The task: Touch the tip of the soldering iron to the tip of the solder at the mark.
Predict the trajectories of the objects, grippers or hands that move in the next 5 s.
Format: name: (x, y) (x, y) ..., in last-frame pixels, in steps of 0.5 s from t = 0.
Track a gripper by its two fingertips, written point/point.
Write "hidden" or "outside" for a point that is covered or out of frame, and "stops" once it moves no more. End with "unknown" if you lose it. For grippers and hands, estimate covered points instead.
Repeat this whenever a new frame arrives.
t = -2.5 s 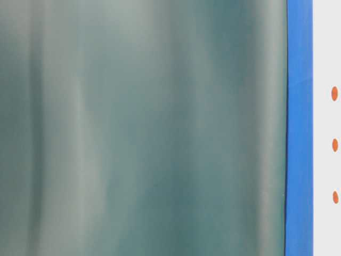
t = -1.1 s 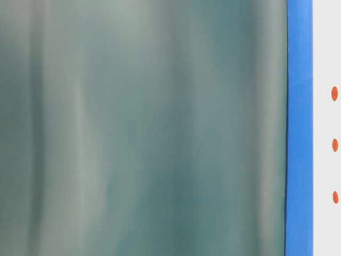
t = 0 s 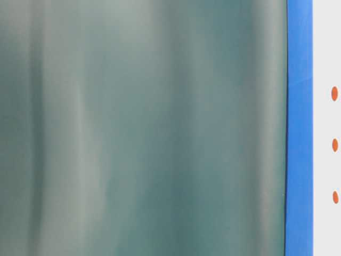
red-handled soldering iron: hidden hidden hidden (320, 19) (302, 21) (290, 24) (289, 30) (289, 31) (289, 50) (303, 84) (313, 103)
yellow solder wire: hidden hidden hidden (306, 223) (291, 218) (289, 215) (310, 242) (335, 231) stops
left gripper: outside outside outside outside (278, 231)/(275, 226) (286, 232)/(283, 226) (310, 253)/(307, 247) (326, 255)/(324, 254) (328, 255)/(326, 252) stops
right gripper: outside outside outside outside (302, 2)/(298, 0) (304, 3)/(300, 0) (304, 13)/(300, 11) (304, 15)/(300, 13) (304, 36)/(300, 34) (318, 71)/(314, 69) (328, 90)/(324, 88)

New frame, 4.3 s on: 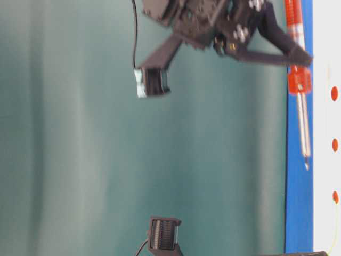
red-handled soldering iron: (298, 73) (312, 102) (316, 103) (320, 103) (321, 103) (320, 103) (320, 103) (320, 103) (319, 102) (310, 96) (301, 91)
yellow solder wire: (336, 230) (336, 230) (337, 230) (339, 230) (339, 230) (339, 230) (339, 230) (338, 230) (334, 230) (319, 236) (305, 242)
right gripper: (312, 60)/(309, 58) (326, 89)/(322, 88) (331, 91)/(327, 89) (336, 92)/(332, 89) (337, 92)/(332, 89) (336, 91)/(332, 89) (336, 91)/(332, 89) (336, 91)/(332, 89) (334, 90)/(330, 88) (324, 85)/(320, 83) (314, 79)/(310, 77)

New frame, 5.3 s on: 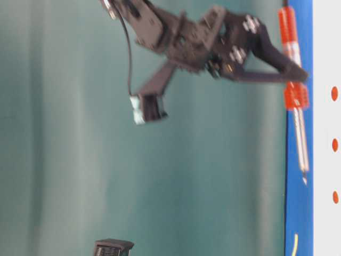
red-handled soldering iron: (295, 87) (288, 44) (287, 41) (291, 40) (298, 37) (312, 46) (316, 48) (317, 50) stops
yellow solder wire: (296, 245) (292, 240) (285, 224) (286, 208) (296, 202) (299, 204) stops
left gripper: outside outside (283, 234)/(281, 231) (303, 199)/(300, 193) (317, 191)/(314, 185) (320, 194)/(317, 188) stops
right gripper: (308, 76)/(304, 74) (303, 28)/(299, 25) (302, 25)/(298, 23) (305, 23)/(301, 21) (312, 21)/(309, 19) (326, 28)/(322, 26) (330, 31)/(326, 29) (331, 34)/(327, 32) stops

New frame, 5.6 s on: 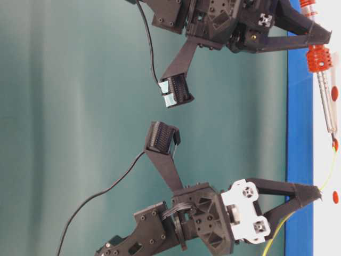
red-handled soldering iron: (318, 51) (318, 51) (318, 51) (307, 38) (302, 22) (303, 16) (302, 16) (303, 17) (308, 17) (319, 17) (319, 19)
yellow solder wire: (300, 206) (296, 216) (292, 227) (293, 228) (288, 227) (283, 214) (280, 189) (277, 169) (279, 169) stops
left gripper: (321, 196)/(319, 189) (304, 218)/(301, 211) (286, 240)/(284, 233) (283, 250)/(280, 244) (280, 244)/(278, 238) (288, 217)/(285, 211) (304, 172)/(302, 166) (318, 137)/(315, 131) (319, 138)/(317, 132) stops
right gripper: (331, 35)/(328, 33) (331, 35)/(327, 33) (331, 35)/(327, 33) (320, 21)/(317, 19) outside outside outside outside outside outside outside

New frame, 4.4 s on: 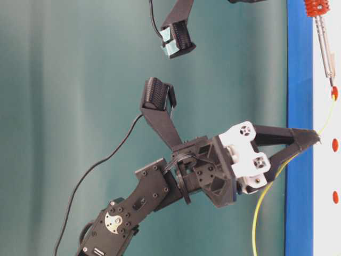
red-handled soldering iron: (319, 17) (319, 19) (319, 19) (319, 19) (319, 19) (319, 19) (318, 19) (315, 21) (293, 24) (261, 32) (264, 36)
yellow solder wire: (280, 171) (280, 171) (280, 171) (280, 171) (280, 171) (273, 176) (264, 184) (267, 212) (269, 218) (269, 217) (302, 213)
left gripper: (320, 139)/(318, 133) (320, 139)/(318, 133) (320, 139)/(318, 133) (320, 139)/(318, 133) (320, 139)/(318, 133) (307, 149)/(305, 143) (287, 167)/(284, 161) (268, 220)/(265, 213) (268, 228)/(265, 222) (265, 231)/(262, 225) outside

